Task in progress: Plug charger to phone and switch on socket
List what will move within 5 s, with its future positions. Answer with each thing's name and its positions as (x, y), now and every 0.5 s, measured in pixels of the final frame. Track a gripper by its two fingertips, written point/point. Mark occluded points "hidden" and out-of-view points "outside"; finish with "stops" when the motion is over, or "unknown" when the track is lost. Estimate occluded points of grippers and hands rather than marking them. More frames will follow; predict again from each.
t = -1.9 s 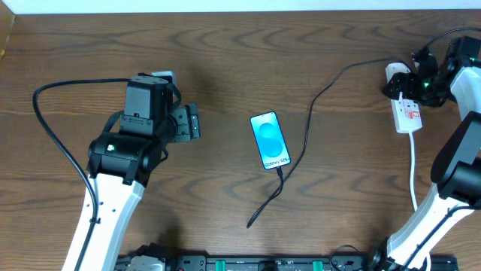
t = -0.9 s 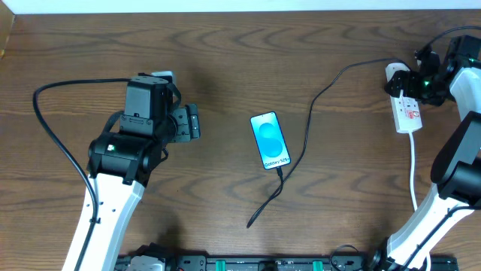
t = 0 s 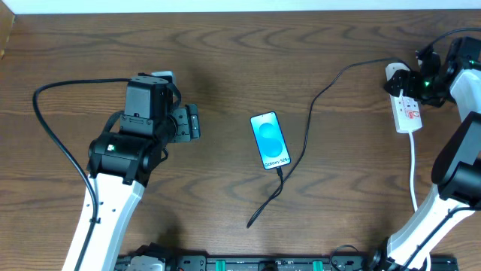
robot's right gripper: (386, 87)/(412, 94) (383, 89)/(407, 96) (382, 88)/(405, 97) (394, 93)/(423, 101) (389, 84)/(416, 93) (387, 87)/(414, 95) stops

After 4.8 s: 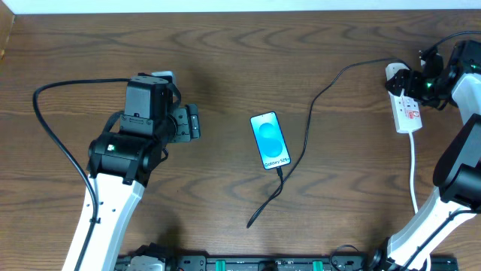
robot's left gripper: (158, 117)/(193, 114) (158, 117)/(193, 114) (158, 117)/(193, 114) (158, 117)/(193, 114) (158, 117)/(193, 114) (158, 117)/(193, 114) (158, 117)/(193, 114) (153, 129)/(187, 125) (147, 133)/(180, 128) (136, 123)/(169, 117) (135, 136)/(171, 136)
robot's right gripper: (387, 85)/(411, 93) (386, 86)/(410, 94) (388, 91)/(413, 102) (425, 75)/(463, 92) stops

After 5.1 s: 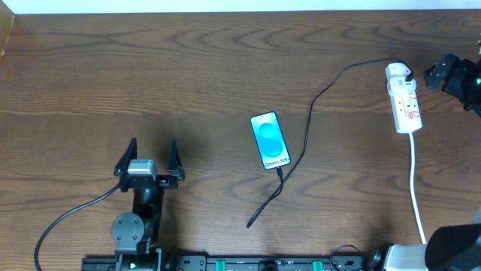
robot's left gripper: (137, 140)/(172, 140) (137, 154)/(170, 152) stops
robot's right gripper: (427, 73)/(465, 91) (427, 73)/(465, 91) (427, 73)/(465, 91) (427, 73)/(465, 91) (427, 73)/(465, 91) (427, 73)/(465, 91) (427, 73)/(466, 91) (428, 66)/(468, 83) (390, 58)/(433, 62) (368, 89)/(410, 87) (361, 125)/(402, 121)

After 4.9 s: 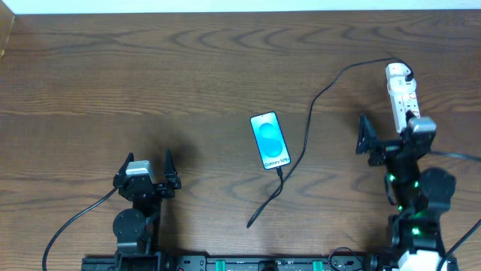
robot's right gripper: (363, 117)/(404, 114) (356, 140)/(396, 137) (362, 149)/(403, 148) stops

